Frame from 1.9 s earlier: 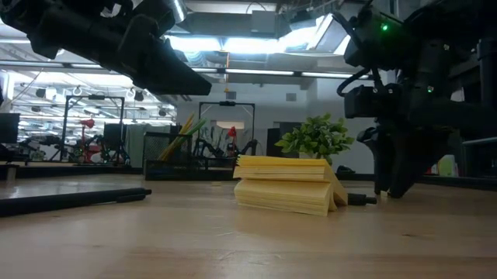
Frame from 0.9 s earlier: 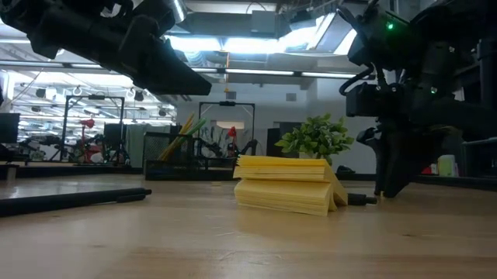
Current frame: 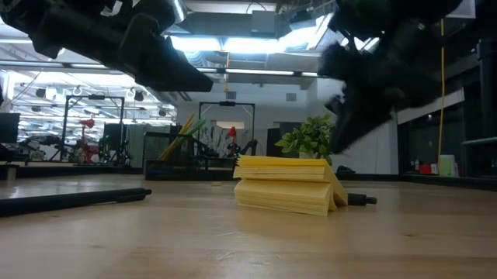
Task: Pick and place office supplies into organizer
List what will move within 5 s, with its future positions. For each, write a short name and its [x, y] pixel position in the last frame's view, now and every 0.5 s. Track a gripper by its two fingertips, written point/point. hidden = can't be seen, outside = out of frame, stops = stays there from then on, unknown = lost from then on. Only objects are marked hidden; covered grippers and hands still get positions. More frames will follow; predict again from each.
small pale eraser: hidden hidden hidden hidden hidden hidden hidden hidden [266, 58] [259, 98] hidden
robot's left gripper: [211, 88]/[212, 86] [222, 82]/[221, 78] [235, 63]/[228, 57] [258, 27]/[248, 20] [263, 14]/[254, 8] [265, 7]/[255, 1] outside [267, 18]/[267, 18] [269, 57]/[269, 57] [254, 104]/[254, 104] [195, 123]/[195, 123]
robot's right gripper: [333, 152]/[329, 152] [276, 77]/[273, 78] [250, 3]/[247, 7] outside outside outside outside outside outside/[246, 0] [278, 42]/[278, 42] [285, 66]/[285, 66]

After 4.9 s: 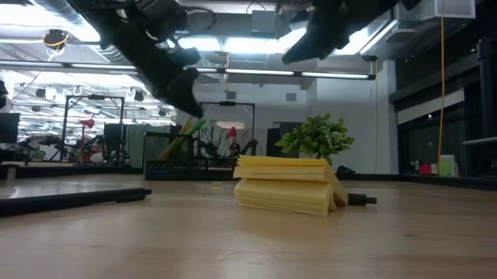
robot's left gripper: [202, 116]/[202, 116] [177, 149]/[177, 149] [172, 165]/[173, 165] [182, 157]/[187, 157] [199, 124]/[201, 123] [207, 105]/[206, 105] [219, 127]/[215, 128] [230, 142]/[224, 145] [229, 147]/[216, 152] [225, 171]/[213, 175] [225, 173]/[212, 177]
robot's right gripper: [284, 60]/[284, 60] [292, 84]/[291, 84] [291, 84]/[291, 84] [292, 84]/[291, 84] [293, 85]/[292, 85] [296, 81]/[295, 81] [300, 83]/[300, 83] [305, 89]/[305, 89] stops

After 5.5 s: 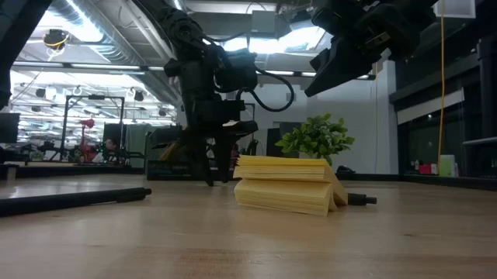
small pale eraser: [217, 184] [214, 184] [208, 184] [204, 184] [199, 184] [192, 184] hidden hidden [193, 184] stops
robot's left gripper: [221, 187]/[209, 190] [211, 190]/[200, 192] [201, 191]/[192, 192] [197, 192]/[193, 192] [196, 185]/[190, 185] [181, 184]/[175, 184] [196, 183]/[190, 184] [195, 187]/[188, 189] [184, 188]/[177, 190] [188, 189]/[179, 191] [192, 189]/[184, 191]

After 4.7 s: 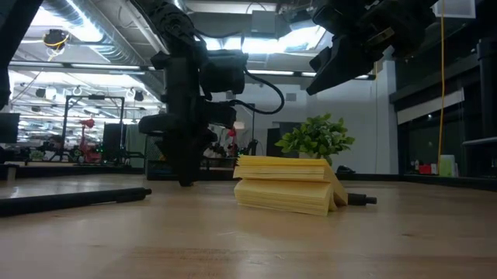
robot's left gripper: [190, 189]/[181, 191] [193, 189]/[185, 191] [196, 189]/[188, 191] [191, 190]/[185, 191] [188, 190]/[185, 191] [196, 152]/[193, 153] [196, 138]/[195, 139] [193, 139]/[193, 140] [177, 159]/[176, 161] [179, 160]/[178, 162] [180, 154]/[179, 157]

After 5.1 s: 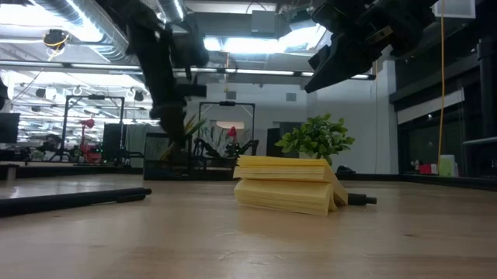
black pen: [318, 198] [318, 198] [318, 198] [318, 198] [318, 198] [318, 197] [318, 195] [318, 193] [301, 156] [285, 105] [269, 53]
robot's left gripper: [183, 146]/[183, 148] [210, 80]/[210, 80] [203, 80]/[203, 80] [192, 90]/[192, 90] [191, 92]/[191, 92] [191, 93]/[191, 93] [190, 94]/[190, 94] [190, 94]/[190, 94] [194, 91]/[192, 90] [206, 62]/[204, 60] [209, 40]/[207, 38]
robot's right gripper: [309, 88]/[308, 89] [316, 96]/[316, 97] [317, 108]/[317, 109] [301, 152]/[301, 152] [300, 164]/[301, 167] [295, 186]/[296, 187] [302, 212]/[303, 209] [303, 207]/[304, 206] [304, 173]/[303, 172] [278, 109]/[278, 108] [261, 48]/[262, 49]

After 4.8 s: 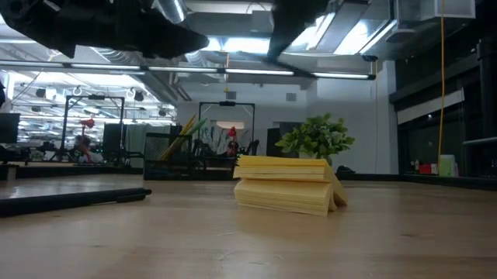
black pen: [276, 64] [258, 38] [244, 26] [244, 25] [237, 32] [220, 51] [203, 70] [190, 91] [178, 112] [166, 133] [169, 141]
robot's left gripper: [209, 43]/[207, 41] [211, 29]/[209, 26] [219, 13]/[217, 9] [220, 5]/outside [235, 2]/[235, 1] [233, 25]/[233, 25] [209, 49]/[210, 49] [185, 79]/[186, 80] [177, 99]/[178, 100] [174, 115]/[175, 115] [175, 114]/[180, 115]
robot's right gripper: [268, 65]/[268, 65] [249, 35]/[249, 36] [232, 17]/[232, 18] [229, 14]/[229, 15] [232, 18]/[232, 19] [237, 21]/[236, 27] [274, 62]/[274, 64] [265, 100]/[265, 100] [262, 106]/[262, 106] [257, 110]/[257, 110] [257, 109]/[257, 109]

